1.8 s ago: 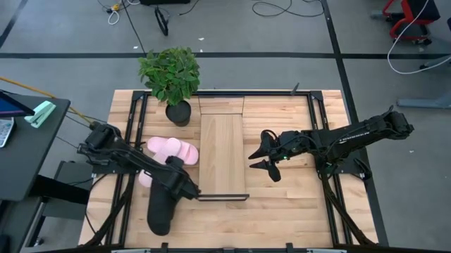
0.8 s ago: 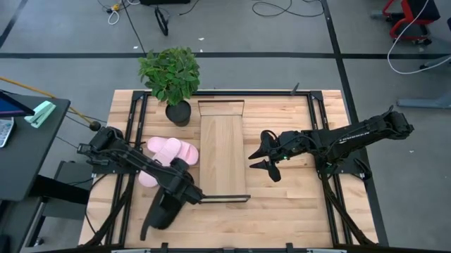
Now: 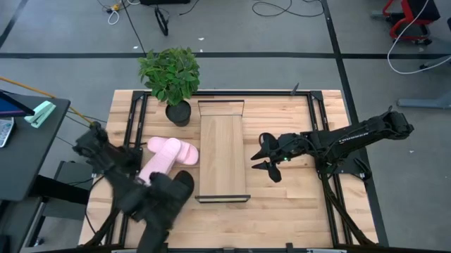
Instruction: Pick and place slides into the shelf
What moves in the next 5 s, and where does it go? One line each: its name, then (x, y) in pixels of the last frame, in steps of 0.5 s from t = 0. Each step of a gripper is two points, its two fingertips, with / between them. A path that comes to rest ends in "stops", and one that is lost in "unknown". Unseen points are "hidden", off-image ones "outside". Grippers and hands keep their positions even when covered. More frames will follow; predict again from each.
black slide sandal: (157, 225) (179, 199) (201, 172) (220, 149) (221, 137) (218, 112) (215, 96) (215, 100) (216, 108) stops
robot's left gripper: (162, 196)/(166, 199) (192, 185)/(195, 190) (216, 151)/(220, 154) (219, 133)/(223, 135) (202, 116)/(206, 117) (193, 93)/(197, 93) (186, 80)/(189, 78) (188, 83)/(192, 82) (193, 91)/(196, 91) stops
robot's right gripper: (252, 167)/(251, 160) (252, 167)/(251, 159) (252, 167)/(251, 159) (248, 162)/(248, 154) (250, 163)/(250, 156) (254, 170)/(253, 163) (250, 141)/(252, 134) (247, 134)/(249, 128) (262, 104)/(266, 99) (258, 115)/(258, 113) (247, 125)/(244, 120)

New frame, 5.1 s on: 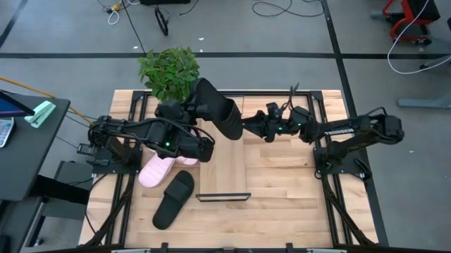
black slide sandal: (218, 109) (219, 112) (223, 117) (244, 130) (239, 133) (234, 120) (231, 117) (229, 121) (226, 118) (225, 115) (224, 113)
robot's left gripper: (195, 91)/(198, 91) (195, 93)/(199, 93) (196, 98)/(201, 98) (196, 108)/(202, 111) (198, 126)/(203, 129) (198, 141)/(201, 145) (198, 148)/(200, 150) (199, 151)/(200, 152) stops
robot's right gripper: (243, 126)/(240, 121) (229, 133)/(227, 129) (236, 134)/(235, 133) (263, 140)/(263, 139) (261, 138)/(261, 137) (252, 125)/(252, 124) (250, 122)/(250, 122) (247, 124)/(247, 123) (243, 121)/(243, 121) stops

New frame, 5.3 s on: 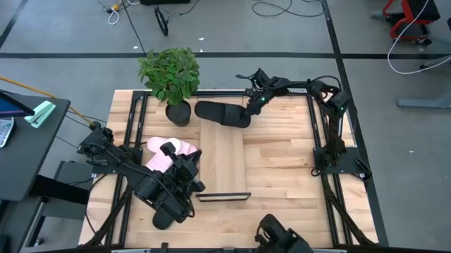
robot's left gripper: (201, 149)/(202, 150) (201, 150)/(201, 151) (201, 150)/(201, 150) (201, 150)/(201, 151) (201, 150)/(201, 151) (201, 150)/(201, 151) (201, 150)/(201, 150) (201, 149)/(202, 150) (201, 150)/(202, 151) (201, 151)/(201, 152) (198, 163)/(198, 164)
robot's right gripper: (240, 118)/(240, 118) (241, 120)/(241, 119) (241, 121)/(241, 120) (241, 119)/(242, 117) (243, 120)/(243, 117) (245, 121)/(245, 120) (245, 121)/(245, 120) (244, 121)/(246, 115) (245, 120)/(247, 113) (253, 117)/(255, 109) (267, 141)/(268, 131)

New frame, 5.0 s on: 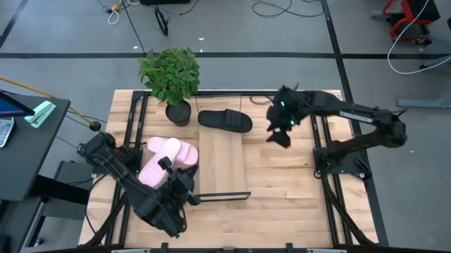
black slide sandal: (173, 200) (173, 200) (173, 200) (173, 200) (173, 200) (173, 200) (173, 200) (173, 200) (173, 202) (172, 207) (171, 212)
robot's left gripper: (198, 163)/(198, 164) (187, 170)/(188, 170) (174, 184)/(174, 184) (168, 190)/(169, 191) (176, 198)/(176, 201) (177, 193)/(177, 202) (174, 189)/(174, 198) (174, 189)/(174, 194) (174, 193)/(174, 193) (168, 195)/(168, 196) (168, 197)/(168, 197)
robot's right gripper: (267, 141)/(268, 131) (277, 157)/(279, 147) (278, 159)/(281, 151) stops

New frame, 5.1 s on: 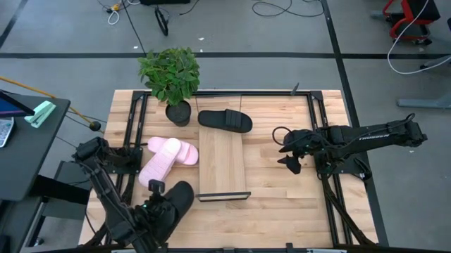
black slide sandal: (171, 213) (174, 212) (177, 212) (184, 212) (195, 212) (211, 201) (228, 189) (237, 181) (241, 177) (242, 169) (241, 155)
robot's left gripper: (170, 197)/(170, 197) (172, 204)/(172, 205) (177, 204)/(177, 204) (186, 197)/(186, 198) (202, 198)/(202, 198) (225, 186)/(225, 186) (241, 174)/(241, 174) (249, 167)/(249, 167) (255, 161)/(254, 161) (255, 157)/(253, 161) (251, 141)/(248, 148)
robot's right gripper: (278, 161)/(280, 152) (277, 162)/(279, 152) (274, 166)/(272, 155) (272, 168)/(266, 156) (274, 170)/(266, 157) (277, 181)/(269, 168) (274, 178)/(270, 166) (275, 179)/(272, 168) (275, 180)/(273, 172) (271, 175)/(270, 173) (269, 163)/(269, 161)

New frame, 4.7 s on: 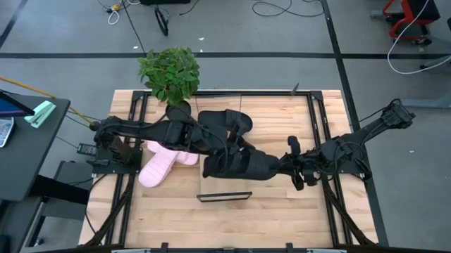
black slide sandal: (242, 164) (241, 149) (236, 149) (231, 148) (228, 144) (226, 140) stops
robot's left gripper: (255, 149)/(252, 155) (246, 141)/(244, 148) (233, 160)/(232, 165) (223, 177)/(221, 180) (220, 184)/(219, 187) stops
robot's right gripper: (270, 170)/(270, 168) (268, 160)/(267, 158) (259, 156)/(258, 155) (250, 153)/(249, 151) (247, 148)/(246, 146) (245, 146)/(245, 144) (246, 143)/(245, 141) (247, 142)/(246, 140) (244, 144)/(243, 142) (245, 143)/(244, 141) (248, 144)/(247, 141)

